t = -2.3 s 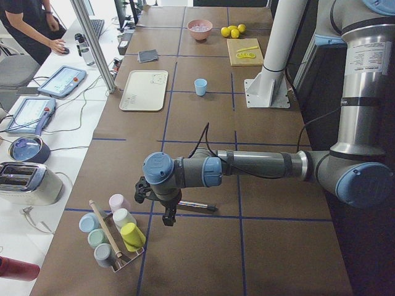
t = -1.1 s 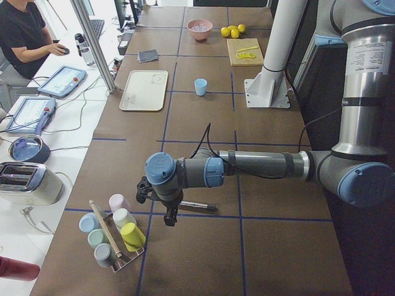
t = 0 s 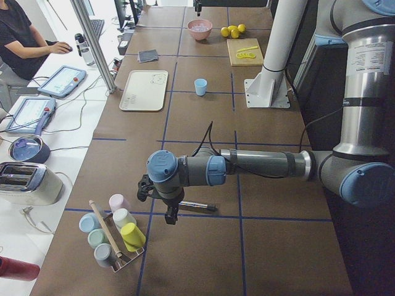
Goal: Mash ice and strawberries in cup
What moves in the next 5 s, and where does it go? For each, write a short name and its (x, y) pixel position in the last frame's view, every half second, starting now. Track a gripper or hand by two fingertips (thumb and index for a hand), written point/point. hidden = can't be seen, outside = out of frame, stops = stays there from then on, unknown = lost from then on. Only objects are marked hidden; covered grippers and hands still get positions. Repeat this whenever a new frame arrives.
hand on the right: (58, 44)/(64, 45) (58, 44)/(64, 45) (58, 44)/(64, 45) (58, 44)/(64, 45) (58, 44)/(64, 45) outside outside outside outside (62, 35)/(66, 34) (61, 37)/(65, 35)
robot's left gripper: (175, 219)/(180, 196) (175, 219)/(180, 196) (175, 219)/(180, 196) (174, 217)/(180, 194) (177, 216)/(182, 194) (178, 215)/(183, 193) (178, 215)/(183, 193) (178, 215)/(183, 192) (178, 212)/(183, 190) (182, 209)/(186, 187) (182, 209)/(187, 186)
robot's right gripper: (199, 16)/(197, 12) (201, 20)/(198, 16) (203, 24)/(200, 20) (204, 25)/(201, 21) (204, 25)/(202, 22) (204, 26)/(202, 23) (204, 27)/(201, 24) (204, 27)/(202, 24) (203, 24)/(202, 23) (202, 12)/(201, 10) (191, 9)/(190, 7)

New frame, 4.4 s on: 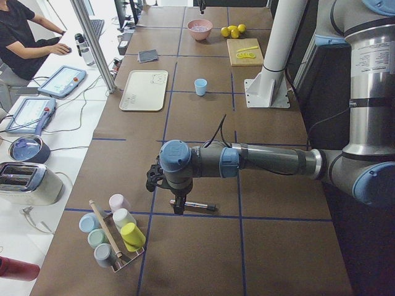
hand on the right: (62, 35)/(67, 33) (61, 36)/(65, 35) (61, 36)/(65, 35) (62, 35)/(66, 33) (63, 34)/(67, 32) (62, 35)/(66, 33) (61, 36)/(65, 35) (60, 38)/(63, 37) (59, 40)/(62, 38) stops
robot's left gripper: (181, 210)/(186, 187) (182, 209)/(187, 186) (181, 209)/(186, 186) (182, 210)/(186, 187) (182, 210)/(186, 188) (181, 209)/(186, 186) (181, 209)/(186, 186) (181, 209)/(186, 186) (181, 208)/(186, 186) (177, 202)/(183, 180) (182, 174)/(185, 155)
robot's right gripper: (203, 14)/(202, 13) (193, 8)/(193, 7) (187, 21)/(187, 20) (200, 50)/(200, 49) (205, 68)/(205, 66) (202, 78)/(202, 76) (203, 80)/(203, 78) (203, 80)/(203, 77) (203, 81)/(203, 73) (202, 78)/(202, 69) (194, 63)/(195, 55)

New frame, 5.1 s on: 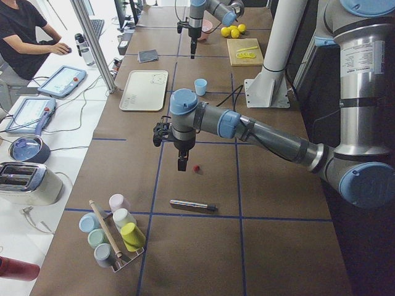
robot's right gripper: (193, 58)/(193, 51) (190, 30)/(188, 23) (197, 18)/(194, 11) (202, 21)/(198, 15) (204, 25)/(200, 20) (206, 29)/(203, 25) (207, 30)/(204, 26) (207, 30)/(204, 27) (206, 30)/(204, 28) (205, 27)/(204, 26) (202, 19)/(201, 18)

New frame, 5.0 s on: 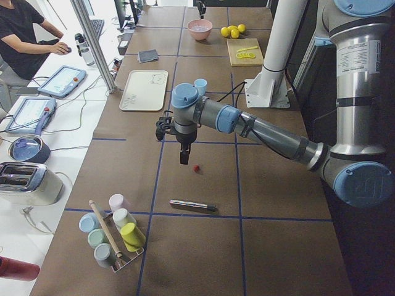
hand on the left: (65, 45)/(70, 49) (65, 45)/(70, 49) (64, 45)/(69, 49) (62, 46)/(66, 50) (54, 53)/(57, 56) (47, 59)/(49, 62) stops
hand on the right: (60, 38)/(64, 36) (60, 38)/(64, 36) (59, 38)/(63, 37) (58, 39)/(62, 38) (55, 42)/(59, 41) (53, 45)/(57, 43) (53, 45)/(56, 45) (57, 40)/(61, 39) (61, 34)/(66, 33) stops
robot's right gripper: (202, 19)/(201, 18) (195, 28)/(194, 27) (199, 57)/(199, 56) (205, 76)/(205, 74) (203, 80)/(203, 78) (203, 81)/(203, 78) (203, 82)/(202, 75) (197, 75)/(197, 67) (186, 41)/(187, 36) (194, 19)/(193, 14) (201, 18)/(198, 12)

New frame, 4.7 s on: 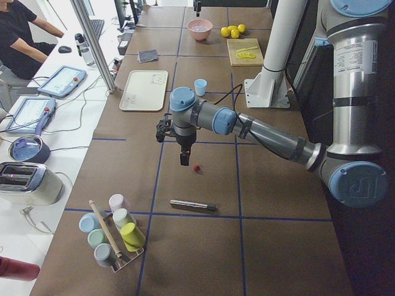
robot's right gripper: (198, 17)/(195, 12) (201, 19)/(198, 14) (201, 22)/(198, 17) (199, 25)/(197, 20) (199, 27)/(196, 22) (199, 28)/(195, 23) (199, 28)/(196, 24) (199, 29)/(196, 25) (199, 29)/(197, 26) (199, 29)/(197, 27) (198, 25)/(197, 23)

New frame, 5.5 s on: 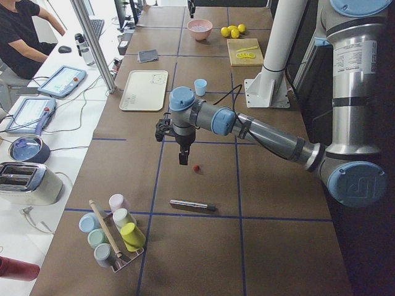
hand on the right: (61, 33)/(64, 35) (60, 34)/(63, 37) (60, 35)/(62, 38) (59, 36)/(62, 38) (58, 38)/(61, 39) (55, 41)/(58, 42) (53, 44)/(56, 46) (50, 48)/(53, 50) (48, 50)/(51, 52) stops
robot's left gripper: (185, 164)/(188, 147) (185, 166)/(188, 148) (185, 169)/(188, 151) (185, 169)/(188, 151) (185, 169)/(188, 151) (185, 169)/(188, 151) (185, 168)/(188, 150) (185, 167)/(188, 149) (188, 163)/(190, 146) (189, 170)/(189, 154) (192, 172)/(193, 157)
robot's right gripper: (193, 19)/(192, 17) (192, 44)/(191, 42) (199, 71)/(199, 69) (201, 78)/(201, 76) (201, 79)/(201, 77) (201, 80)/(201, 78) (201, 81)/(201, 75) (200, 79)/(200, 71) (193, 69)/(194, 62) (190, 63)/(191, 56) (190, 58)/(191, 52)

